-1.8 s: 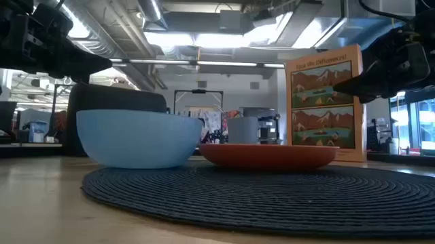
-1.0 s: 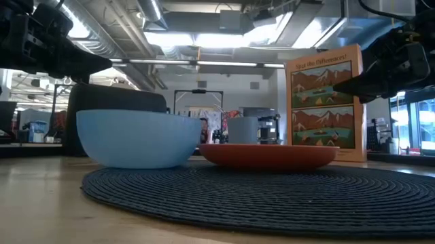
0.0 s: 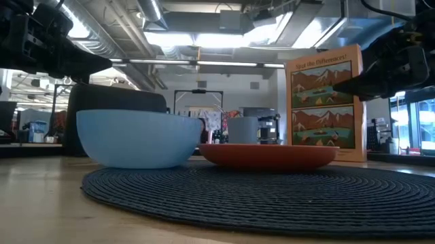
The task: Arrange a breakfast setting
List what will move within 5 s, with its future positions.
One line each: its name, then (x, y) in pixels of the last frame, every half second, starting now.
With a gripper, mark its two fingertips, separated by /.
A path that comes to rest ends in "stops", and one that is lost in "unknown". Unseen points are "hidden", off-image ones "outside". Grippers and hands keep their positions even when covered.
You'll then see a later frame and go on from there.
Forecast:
robot's left gripper: (112, 65)/(112, 65) (112, 64)/(112, 64) (116, 52)/(115, 52) (118, 45)/(118, 43) (123, 52)/(122, 46) (133, 49)/(135, 44) (141, 55)/(141, 50) (143, 59)/(144, 54) stops
robot's right gripper: (334, 89)/(334, 89) (334, 83)/(334, 83) (327, 70)/(327, 71) (318, 60)/(325, 70) (314, 29)/(323, 36) (336, 10)/(350, 8) (341, 28)/(354, 27) (338, 41)/(350, 41) (345, 43)/(354, 45) (338, 42)/(346, 44) (340, 63)/(345, 63)

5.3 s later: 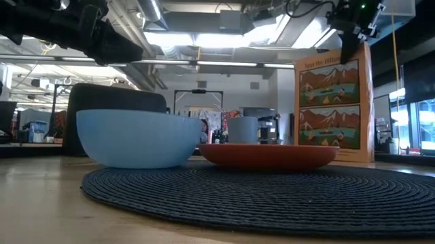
orange cereal box: (335, 105) (316, 69) (275, 40) (237, 16) (215, 10) (210, 9) (194, 14) (137, 13) (113, 12) (117, 12) (120, 11)
robot's left gripper: (144, 58)/(144, 53) (151, 56)/(152, 51) (159, 51)/(161, 42) (171, 16)/outside (184, 15)/outside (189, 12)/(187, 1) (171, 21)/(166, 15) (107, 14)/(86, 6) (77, 9)/(52, 1) outside (90, 2)/outside
robot's right gripper: (342, 64)/(342, 64) (326, 25)/(326, 25) outside outside outside outside outside outside (294, 27)/(299, 32) (292, 42)/(299, 47) (291, 41)/(298, 47)

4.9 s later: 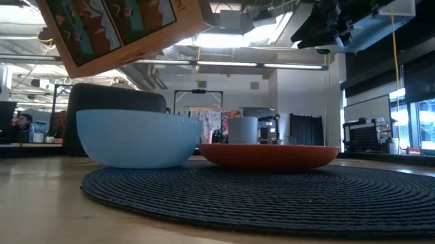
orange cereal box: (120, 12) (117, 8) (107, 3) (112, 10) (113, 14) (113, 17) (113, 19) (113, 22) (113, 27) (112, 30) (78, 49)
cereal pieces: hidden hidden hidden hidden hidden hidden hidden hidden (148, 83) (148, 91) (133, 155)
robot's left gripper: (90, 2)/outside outside outside outside/(66, 1) (87, 8)/(66, 15) (89, 7)/(68, 16) (89, 6)/(67, 16) (90, 6)/(69, 18) (95, 9)/(73, 20) (98, 10)/(75, 22) (96, 25)/(73, 35)
robot's right gripper: (291, 41)/(298, 47) (290, 39)/(297, 45) (288, 36)/(295, 43) (278, 53)/(286, 57) (279, 53)/(286, 57) (269, 44)/(276, 51) (256, 42)/(263, 48) (253, 33)/(261, 40) stops

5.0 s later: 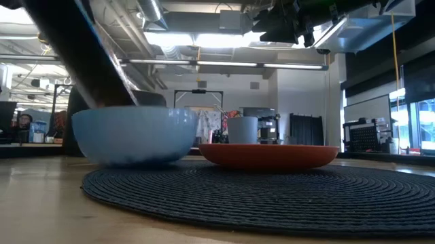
orange cereal box: (78, 49) (107, 42) (111, 40) (111, 39) (110, 39) (109, 39) (108, 39) (108, 39) (107, 39) (103, 35) (100, 29)
cereal pieces: (133, 155) (137, 129) (139, 133) (139, 135) (139, 136) (138, 137) (138, 137) (138, 137) (138, 137) (137, 138) (135, 140)
robot's left gripper: (96, 25)/(73, 35) (96, 24)/(74, 33) (91, 23)/(70, 31) (85, 21)/(63, 28) (84, 21)/(61, 28) (84, 21)/(61, 28) (84, 21)/(61, 28) (84, 21)/(61, 28) (83, 22)/(61, 28) (81, 22)/(59, 27) (80, 23)/(57, 26)
robot's right gripper: (253, 32)/(260, 40) (252, 31)/(259, 39) (250, 27)/(256, 37) (247, 21)/(252, 33) (209, 29)/(214, 37) (169, 42)/(178, 45) (164, 36)/(173, 39) (158, 51)/(168, 52) (144, 45)/(151, 45) (137, 33)/(137, 34) (132, 23)/(132, 23)

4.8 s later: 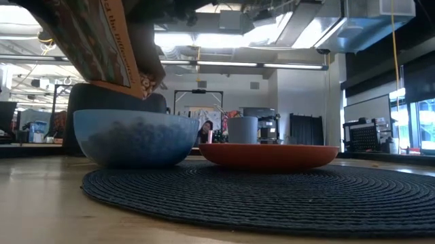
orange cereal box: (99, 30) (101, 27) (100, 23) (96, 19) (121, 12) (181, 34) (237, 45) (273, 42) (283, 43) (285, 41) (287, 41)
robot's left gripper: (81, 23)/(59, 27) (77, 23)/(56, 23) (77, 24)/(56, 23) (74, 23)/(54, 18) outside outside (230, 19)/(236, 7) (242, 30)/(250, 18) (250, 32)/(257, 19) (254, 30)/(258, 19) (257, 22)/(259, 13)
robot's right gripper: (133, 23)/(133, 24) (136, 13)/(136, 13) outside outside outside outside outside (282, 4)/(282, 4) (284, 12)/(284, 12) outside outside

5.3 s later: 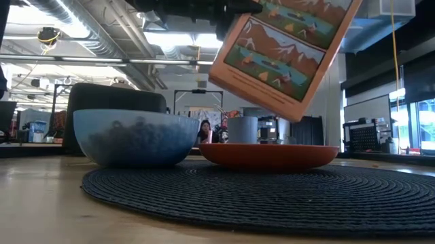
orange cereal box: (289, 42) (289, 39) (294, 33) (306, 51) (318, 69) (332, 90) (336, 92) (333, 98) (331, 101) stops
gray cup: (243, 137) (243, 137) (243, 137) (240, 137) (238, 137) (226, 137) (207, 144) stops
robot's left gripper: (260, 17)/(262, 8) (260, 14)/outside (251, 36)/(256, 4) (224, 19)/outside (214, 26)/(222, 5) (198, 22)/(206, 2) (196, 24)/(204, 5) (196, 24)/(204, 5) (193, 29)/(201, 10) (190, 33)/(198, 17) (189, 33)/(197, 16)
robot's right gripper: outside/(280, 2) outside outside outside (305, 15)/(305, 15) (321, 53)/(321, 53) (325, 55)/(325, 55) (324, 64)/(324, 64) (320, 79)/(321, 79) (321, 67)/(327, 70) (322, 51)/(328, 54)

